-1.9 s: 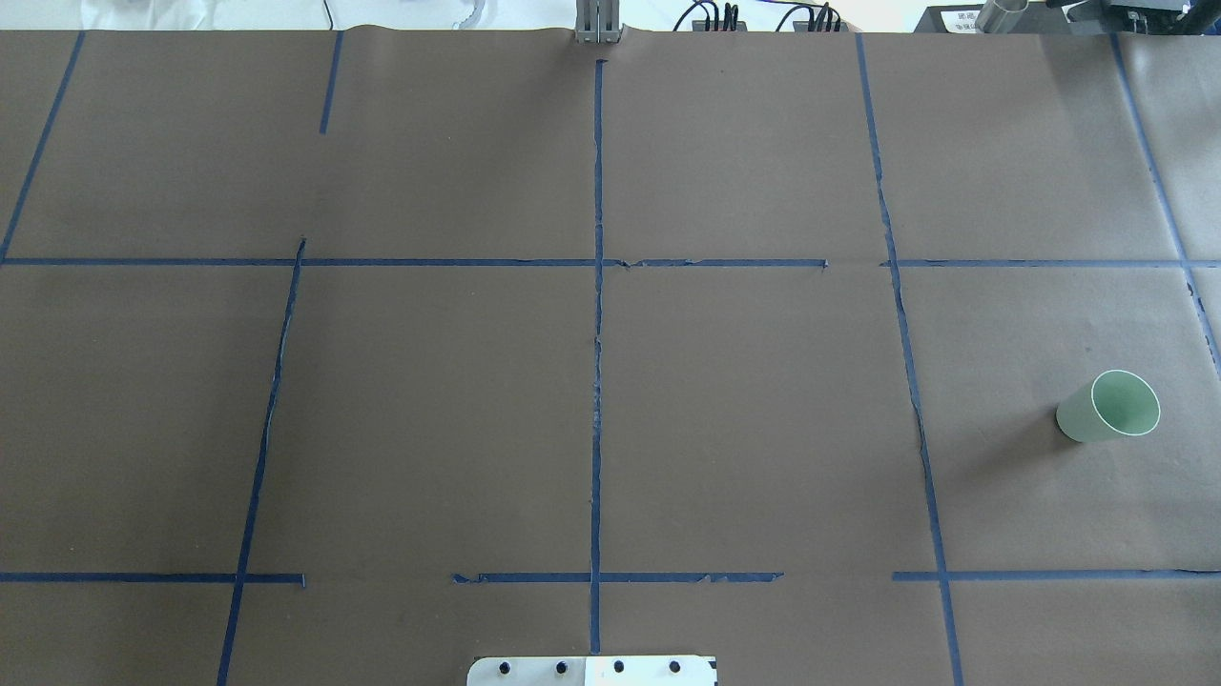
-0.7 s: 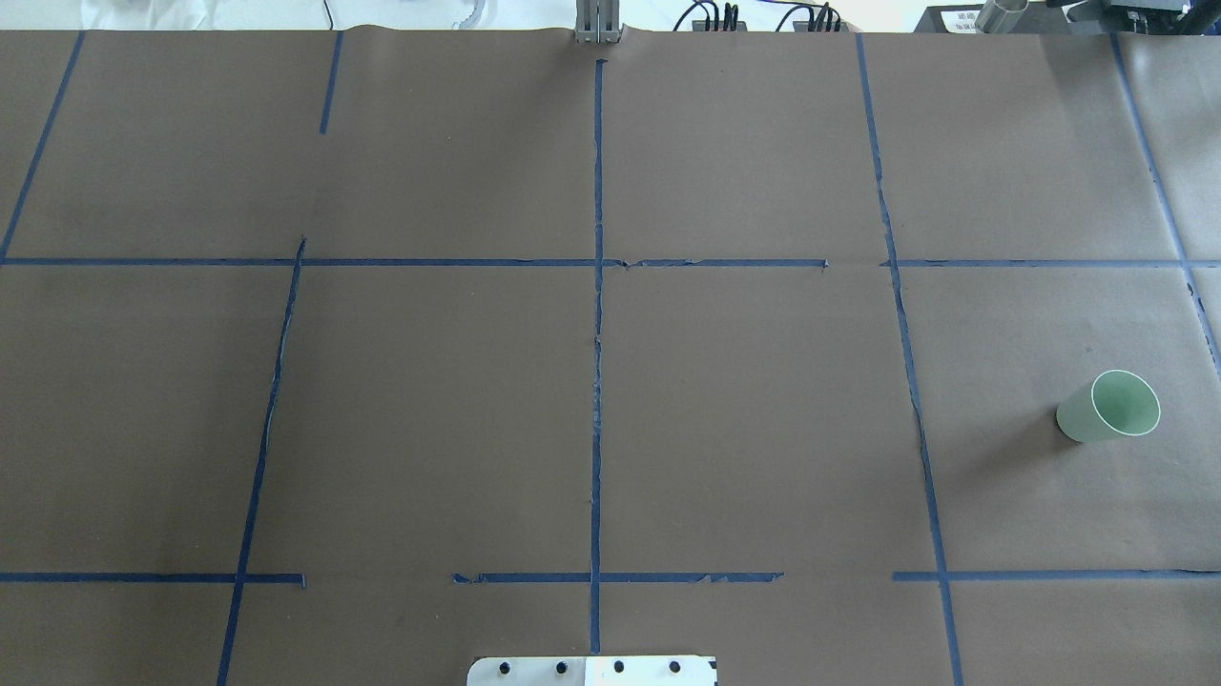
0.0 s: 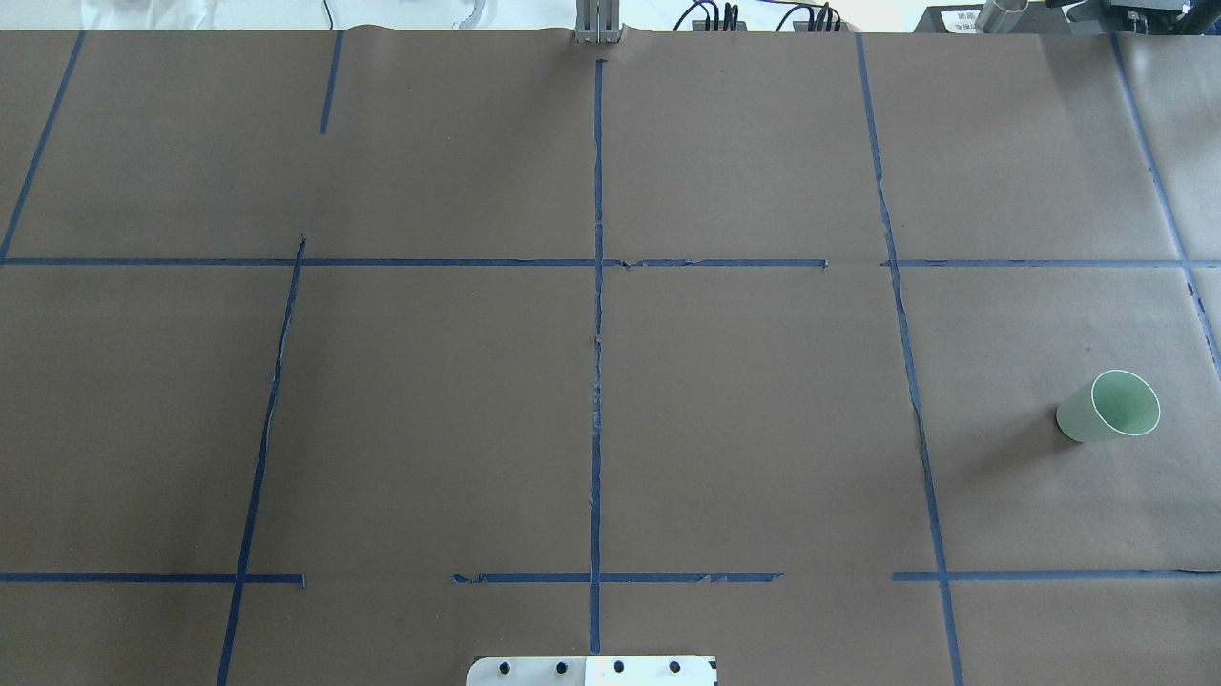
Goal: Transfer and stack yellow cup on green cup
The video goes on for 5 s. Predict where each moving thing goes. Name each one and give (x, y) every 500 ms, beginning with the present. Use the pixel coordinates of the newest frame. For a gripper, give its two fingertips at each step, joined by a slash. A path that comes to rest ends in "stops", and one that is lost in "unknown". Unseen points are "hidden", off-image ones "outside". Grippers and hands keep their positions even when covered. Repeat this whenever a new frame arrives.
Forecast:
robot's left gripper: outside outside outside outside/(52, 313) outside outside outside outside outside outside outside

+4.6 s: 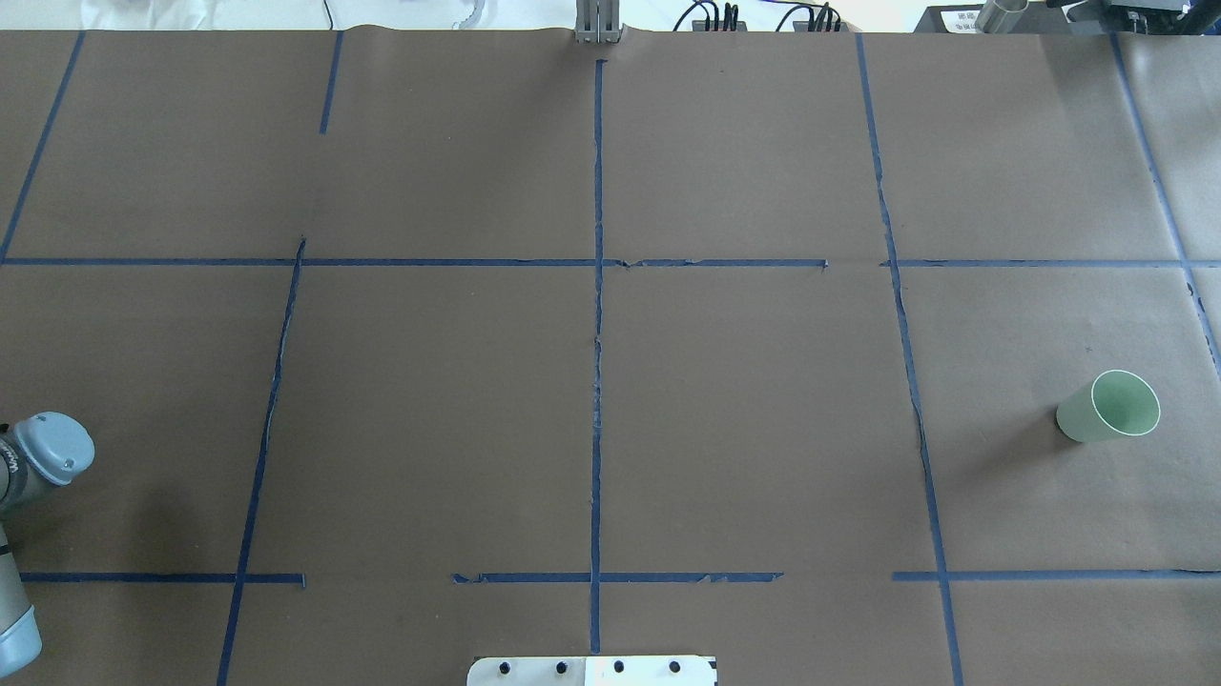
yellow cup: hidden hidden hidden hidden hidden hidden hidden (42, 179) (120, 140) (244, 129) (341, 188)
robot's left gripper: outside outside outside outside outside outside outside (22, 187)/(90, 178) (98, 148)/(163, 157) (257, 123)/(311, 150) (381, 169)/(421, 205)
robot's right gripper: outside outside outside outside outside outside outside outside outside outside (1100, 295)/(1151, 268)

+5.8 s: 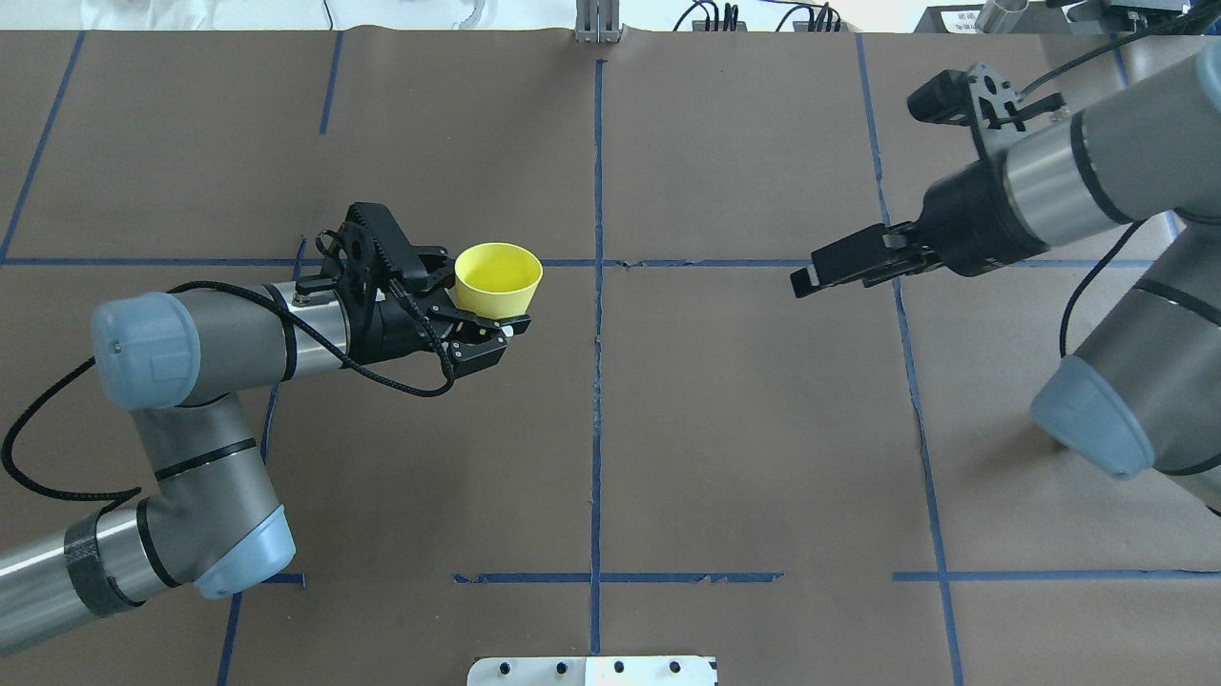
yellow cup: (496, 284) (524, 319) (547, 346) (553, 357) (558, 367) (563, 375) (564, 373) (564, 374) (573, 380) (610, 363) (734, 305)
robot's left gripper: (494, 275)/(524, 320) (527, 318)/(554, 366) (548, 341)/(574, 392) (553, 346)/(576, 402) (561, 353)/(585, 409) (563, 355)/(588, 412) (564, 356)/(589, 412) (565, 357)/(590, 413) (567, 356)/(598, 424) stops
robot's right gripper: (791, 289)/(854, 280) (659, 304)/(737, 302) (595, 308)/(679, 311) (568, 340)/(652, 340) (558, 373)/(640, 370) (562, 379)/(640, 376) (571, 386)/(630, 383) (589, 388)/(604, 387) (599, 384)/(602, 384) (632, 370)/(636, 370) (768, 315)/(771, 315)

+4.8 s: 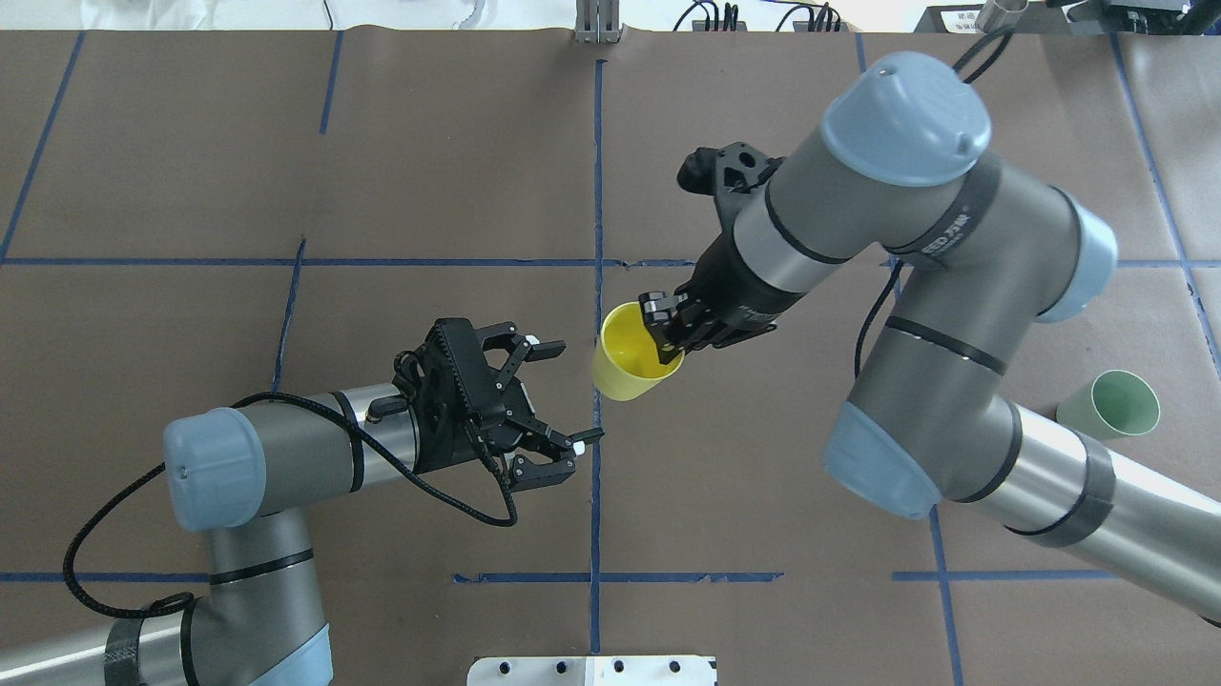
yellow cup: (635, 351) (831, 295) (959, 297) (1046, 319) (1124, 344) (1148, 364) (1152, 371) (1141, 382) (1129, 395) stops
robot's left gripper: (563, 353)/(598, 432) (552, 346)/(589, 421) (540, 342)/(579, 414) (524, 343)/(565, 411) (522, 342)/(563, 409) (522, 342)/(564, 409) (521, 339)/(563, 406) (522, 339)/(564, 406) (524, 338)/(566, 405) (518, 333)/(560, 400) (469, 299)/(513, 356)
robot's right gripper: (693, 339)/(697, 339) (871, 304)/(875, 305) (1014, 323)/(1017, 324) (1128, 342)/(1132, 344) (1156, 365)/(1160, 366) (1174, 384)/(1177, 386) (1179, 392)/(1183, 394) (1177, 399)/(1181, 400) (1164, 400)/(1187, 408) (1135, 382)/(1214, 407) (1115, 362)/(1200, 388)

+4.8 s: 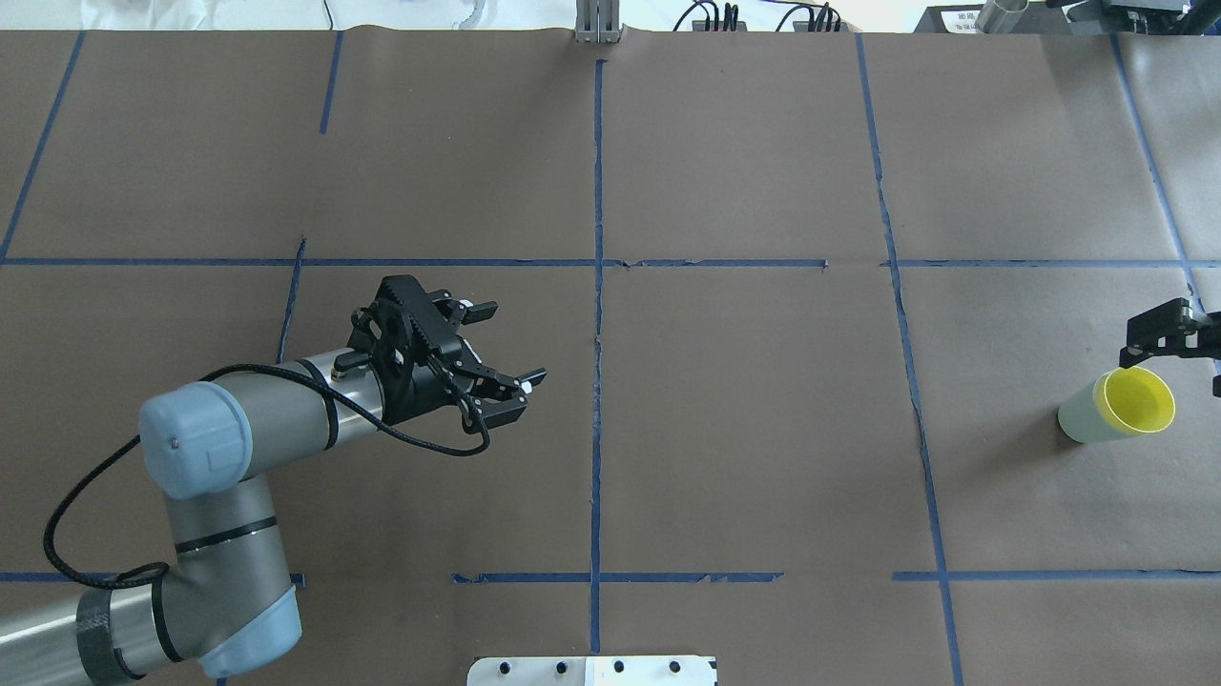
robot's left gripper: (496, 314)/(540, 375) (425, 275)/(473, 326) (305, 246)/(359, 284) (170, 224)/(231, 250) outside/(38, 209) outside outside outside outside outside outside
robot's right gripper: (1120, 367)/(1206, 393) (1114, 359)/(1199, 384) (1134, 348)/(1219, 366) (1195, 323)/outside outside outside outside outside outside outside outside

